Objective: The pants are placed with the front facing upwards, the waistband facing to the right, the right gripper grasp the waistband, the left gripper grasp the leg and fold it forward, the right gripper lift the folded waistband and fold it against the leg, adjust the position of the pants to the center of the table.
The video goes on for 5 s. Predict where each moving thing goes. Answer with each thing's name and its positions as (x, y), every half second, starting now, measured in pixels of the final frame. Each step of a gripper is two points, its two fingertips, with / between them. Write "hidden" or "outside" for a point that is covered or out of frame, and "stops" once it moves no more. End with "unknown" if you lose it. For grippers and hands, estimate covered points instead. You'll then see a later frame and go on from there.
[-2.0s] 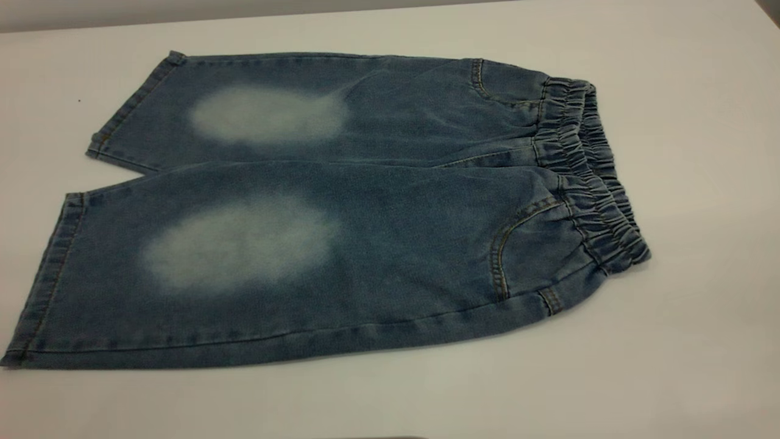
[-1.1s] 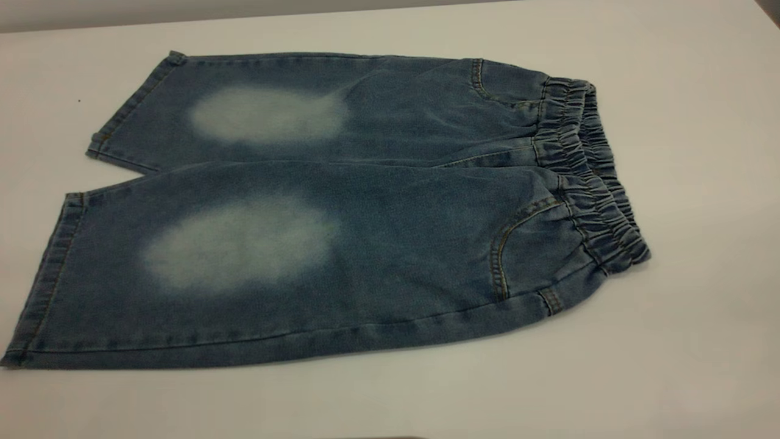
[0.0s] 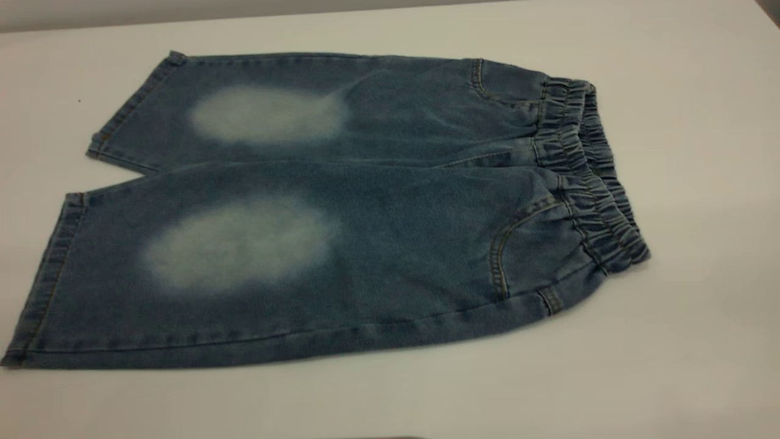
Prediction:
left gripper: outside outside outside (40, 110)/(0, 152) (61, 102)/(0, 152) (62, 101)/(0, 152) (63, 99)/(0, 152) (65, 98)/(0, 152) (65, 109)/(0, 163) (66, 120)/(0, 173) (57, 132)/(0, 184)
right gripper: outside outside (668, 168)/(751, 205) (594, 225)/(659, 267) (579, 234)/(633, 280) (574, 230)/(624, 271) (568, 225)/(615, 261) (563, 221)/(606, 252) (573, 208)/(613, 239) (584, 194)/(621, 226) (578, 206)/(608, 230)

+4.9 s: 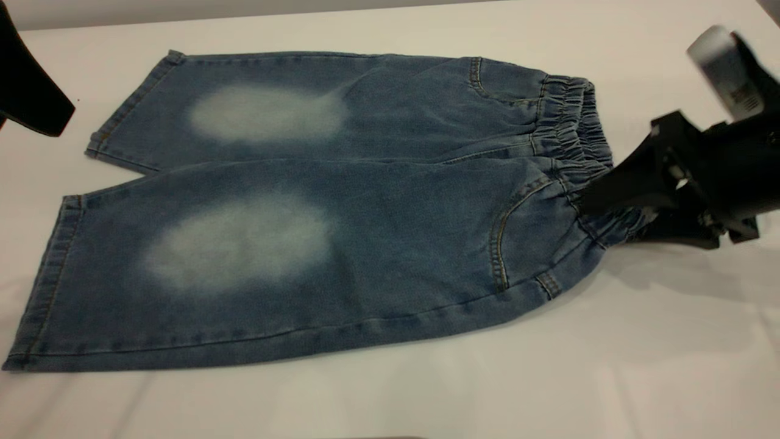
blue denim pants: (327, 207) (324, 207) (323, 205) (324, 202) (325, 199) (349, 194) (373, 189) (394, 183) (405, 181) stops
left gripper: (66, 124)/(0, 177) (19, 199)/(0, 245) (12, 333)/(5, 363) (32, 329)/(26, 350) (52, 326)/(48, 337) (56, 227)/(51, 241) (60, 128)/(55, 145) (84, 51)/(78, 68) (177, 45)/(169, 63) (228, 21)/(217, 44) (230, 23)/(222, 53)
right gripper: (579, 204)/(613, 232) (572, 215)/(587, 225) (569, 212)/(583, 222) (567, 209)/(582, 220) (565, 206)/(580, 217) (586, 199)/(601, 214) (606, 192)/(621, 211) (622, 176)/(637, 200) (624, 152)/(636, 181) (624, 143)/(643, 199) (633, 224)/(684, 304)

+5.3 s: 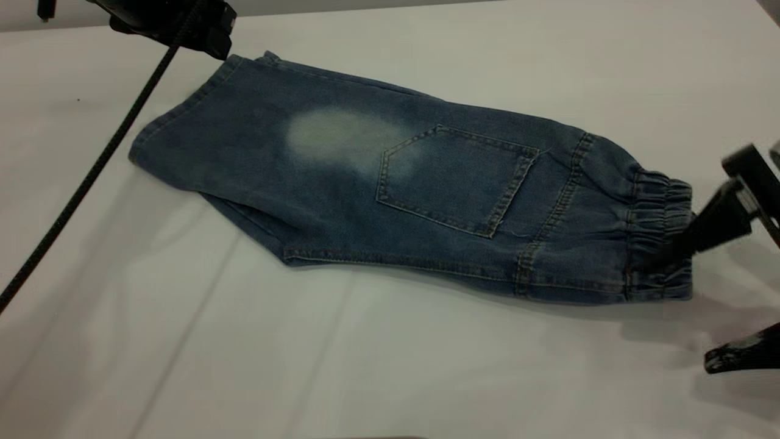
blue denim pants: (407, 185) (407, 185) (407, 184) (382, 164) (367, 148) (380, 147) (394, 145) (398, 147) (388, 153) (377, 162) (366, 169)
left gripper: (232, 24)/(225, 57) (233, 24)/(225, 57) (258, 34)/(250, 71) (371, 108)/(362, 133) (458, 166)/(448, 182) (461, 172)/(452, 188) (465, 177)/(455, 194) (467, 180)/(457, 198) outside outside outside
right gripper: (639, 270)/(707, 363) (633, 223)/(681, 308) (636, 224)/(678, 280) (614, 131)/(639, 164) (597, 60)/(609, 76) outside outside outside outside (292, 63)/(305, 77) (250, 62)/(300, 80)

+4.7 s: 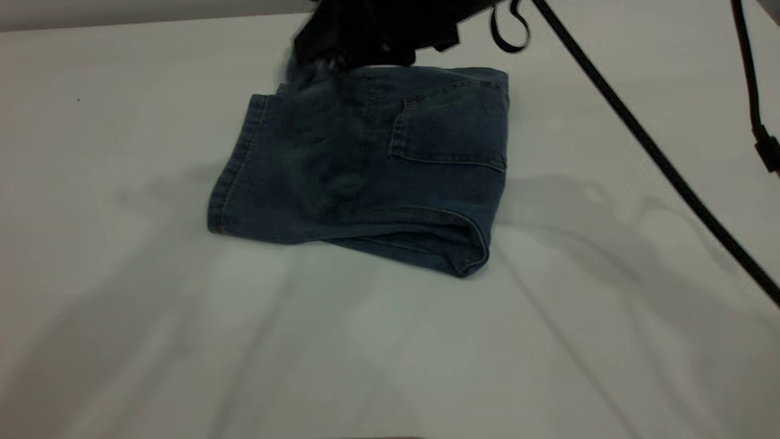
blue denim pants: (372, 167) (362, 171) (362, 171) (363, 172) (370, 177) (385, 187) stops
right gripper: (292, 63)/(305, 77) (220, 63)/(297, 85) (249, 118)/(321, 134) (273, 166)/(340, 179) (289, 200)/(355, 209) (304, 193)/(376, 188) (291, 111)/(362, 104) outside outside outside outside

